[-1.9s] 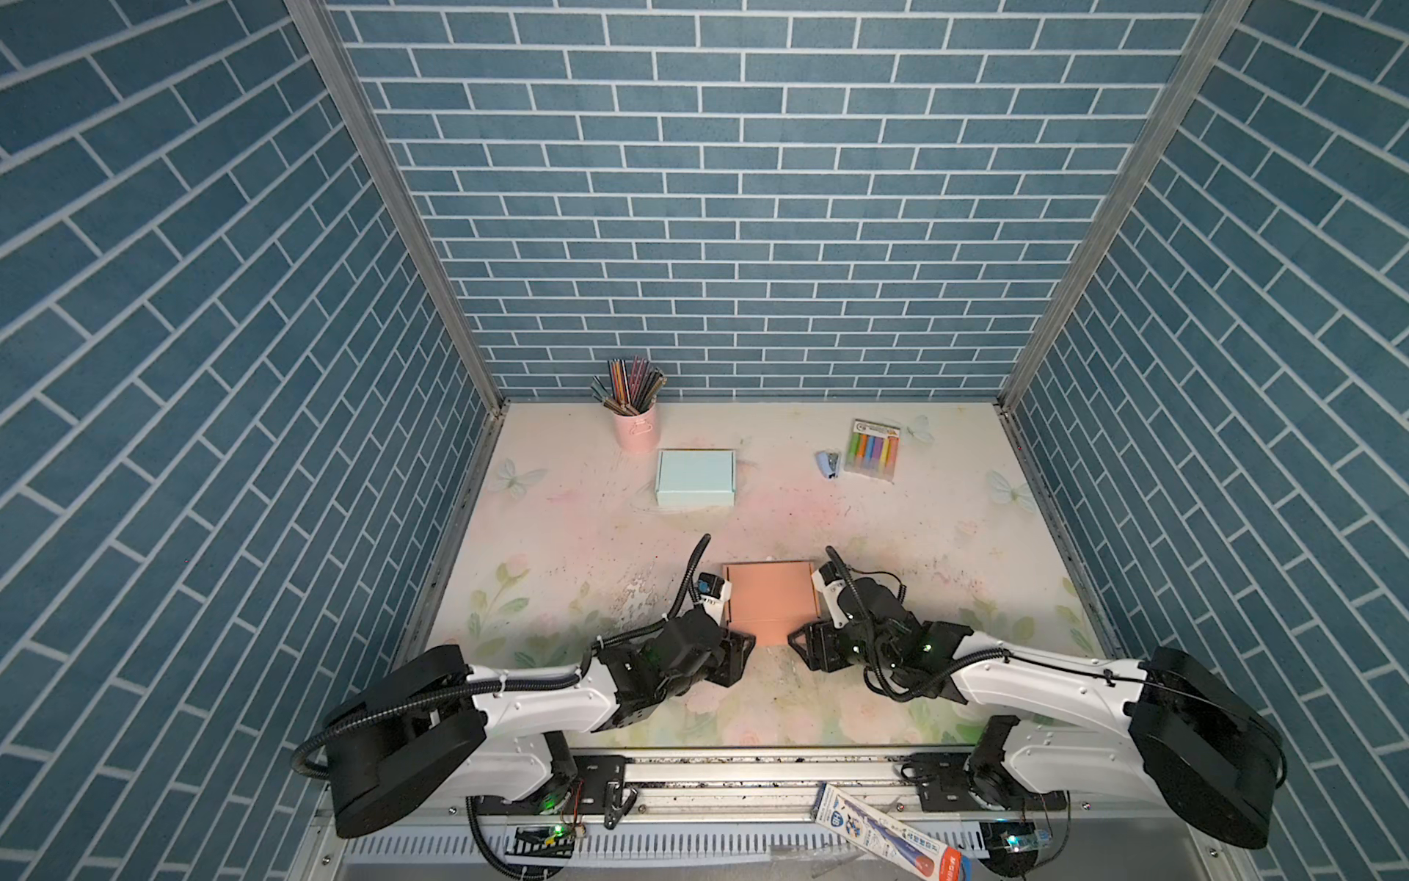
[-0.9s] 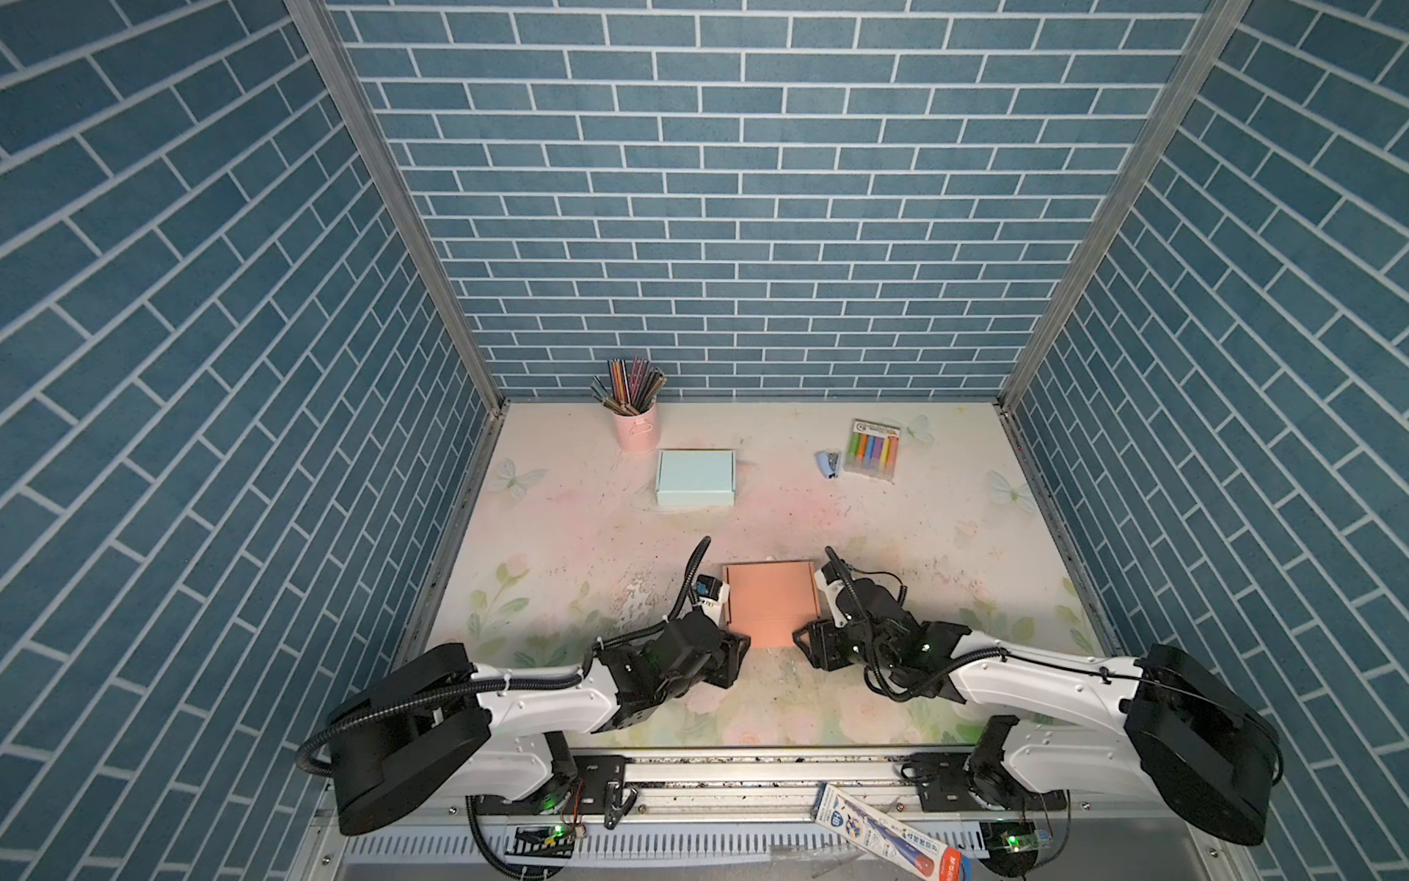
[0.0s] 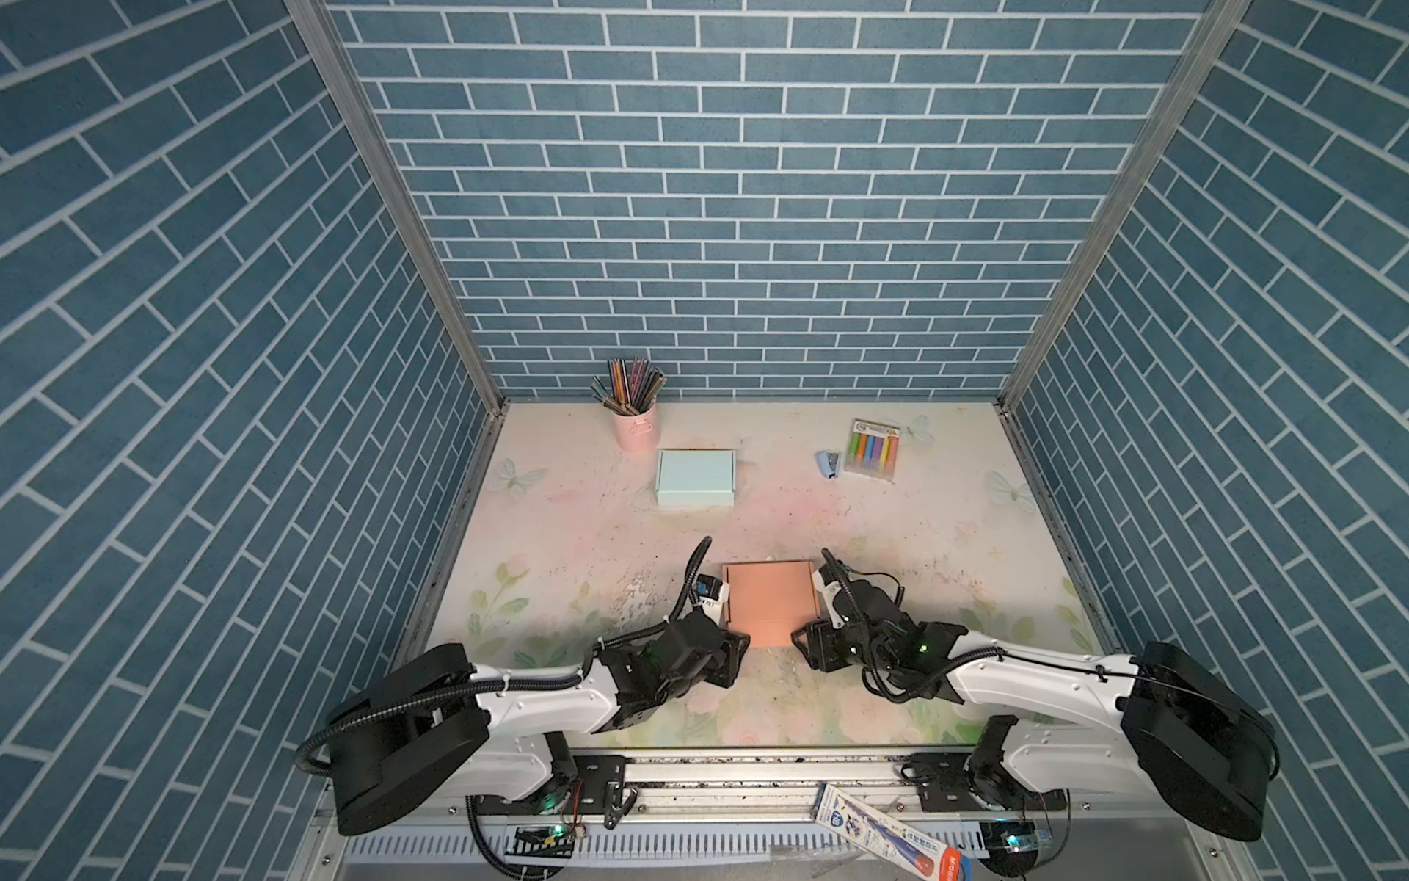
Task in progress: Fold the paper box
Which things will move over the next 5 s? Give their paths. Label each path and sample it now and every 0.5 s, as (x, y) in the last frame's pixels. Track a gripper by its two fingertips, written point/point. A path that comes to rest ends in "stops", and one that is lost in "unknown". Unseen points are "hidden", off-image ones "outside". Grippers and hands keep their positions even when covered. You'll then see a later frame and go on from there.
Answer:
robot's left gripper: (728, 634)/(749, 640) (728, 635)/(748, 640) (726, 632)/(744, 637) (724, 629)/(739, 633) (723, 624)/(740, 628) (730, 620)/(746, 625) (766, 617)/(781, 625) (766, 624)/(780, 631) (760, 616)/(772, 621) stops
robot's right gripper: (793, 638)/(819, 631) (793, 638)/(818, 632) (792, 636)/(818, 630) (794, 635)/(820, 628) (800, 627)/(828, 619) (800, 544)/(829, 537) (765, 523)/(787, 516) (757, 543)/(775, 538) (760, 552)/(775, 548) stops

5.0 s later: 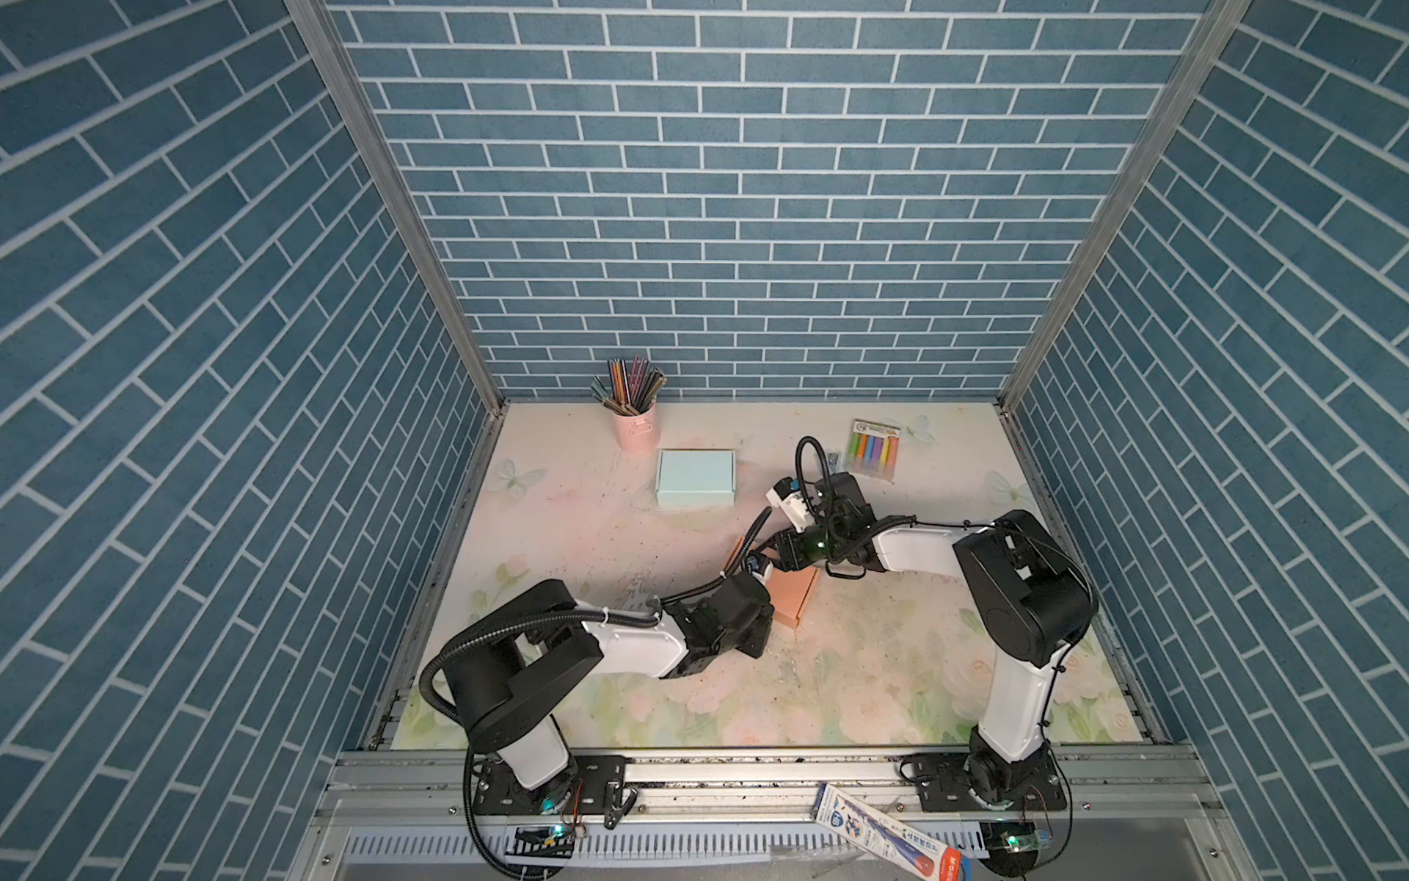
salmon paper box: (773, 586) (773, 586) (773, 586) (774, 587) (777, 588) (786, 583) (793, 567) (795, 535) (796, 504) (797, 491) (797, 491)
robot's left gripper: (753, 609)/(766, 616) (730, 612)/(754, 622) (708, 566)/(736, 572) (717, 563)/(744, 568) (728, 568)/(749, 573) (741, 580)/(758, 585) (756, 563)/(772, 567) (762, 516)/(778, 519) (762, 494)/(778, 496) stops
robot's right gripper: (753, 557)/(765, 551) (766, 548)/(794, 538) (787, 588)/(817, 576) (787, 624)/(819, 617) (789, 614)/(819, 612) (799, 604)/(829, 605) (809, 571)/(839, 573) (809, 512)/(837, 516) (807, 487)/(834, 491) stops

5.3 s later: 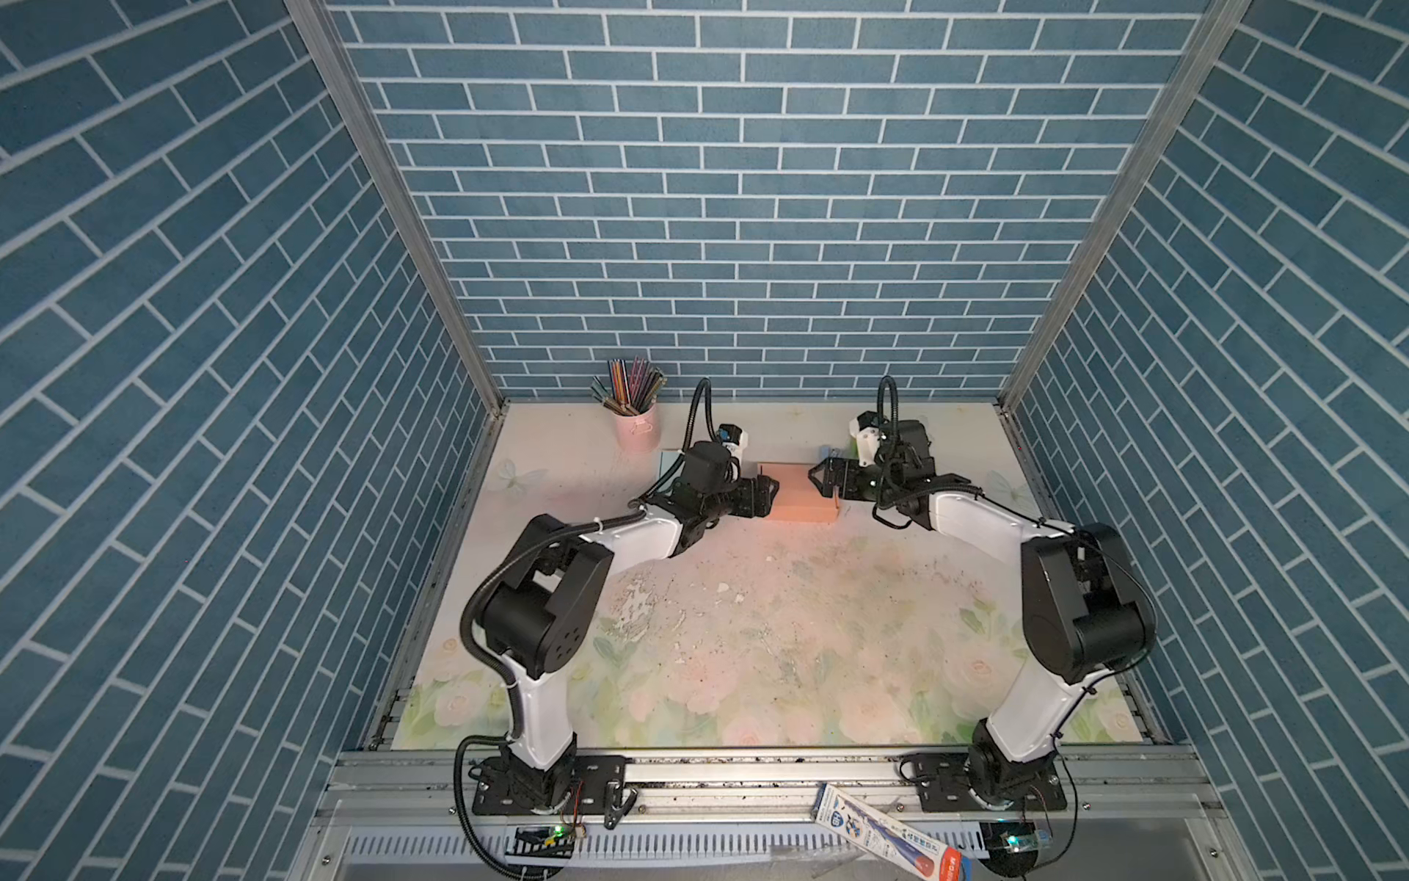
robot's left gripper: (740, 479)/(777, 484) (671, 511)/(717, 520) (614, 557)/(664, 560) (577, 569)/(629, 561) (546, 569)/(599, 554) (535, 569)/(592, 557) (534, 578)/(591, 567) (513, 574)/(569, 557) (514, 570)/(567, 554) (513, 552)/(565, 537) (518, 542)/(569, 528)
robot's right gripper: (810, 474)/(847, 477) (853, 493)/(898, 488) (888, 519)/(939, 516) (926, 537)/(985, 546) (937, 553)/(998, 561) (942, 564)/(1004, 574) (946, 563)/(1008, 574) (951, 553)/(1013, 565) (955, 549)/(1014, 562) (956, 532)/(1014, 544) (956, 522)/(1013, 534)

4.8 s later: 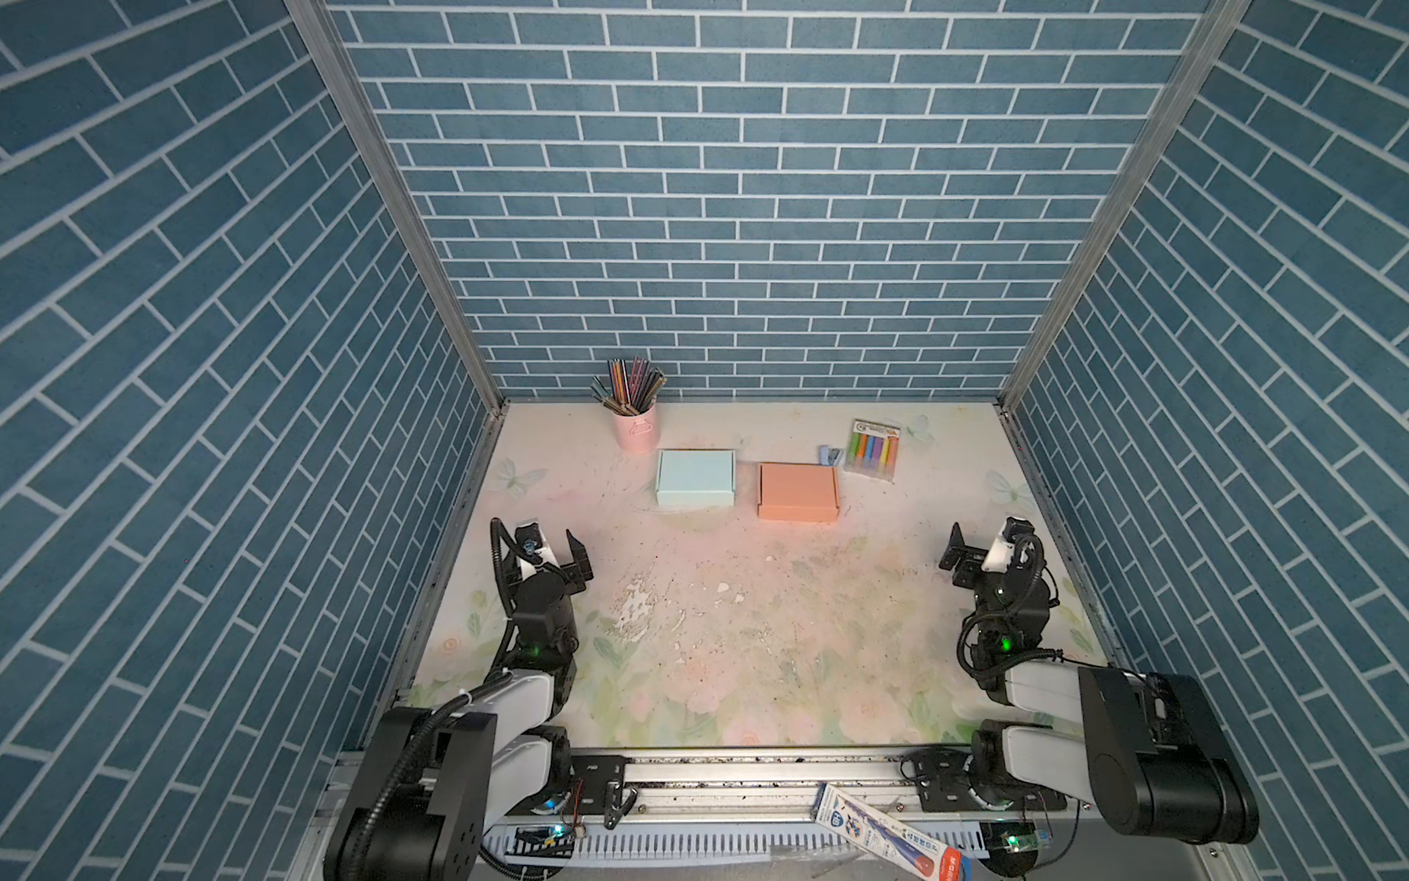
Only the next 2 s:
robot's left gripper: (515, 547)/(567, 533) (524, 533)/(574, 520) (532, 523)/(581, 511) stops

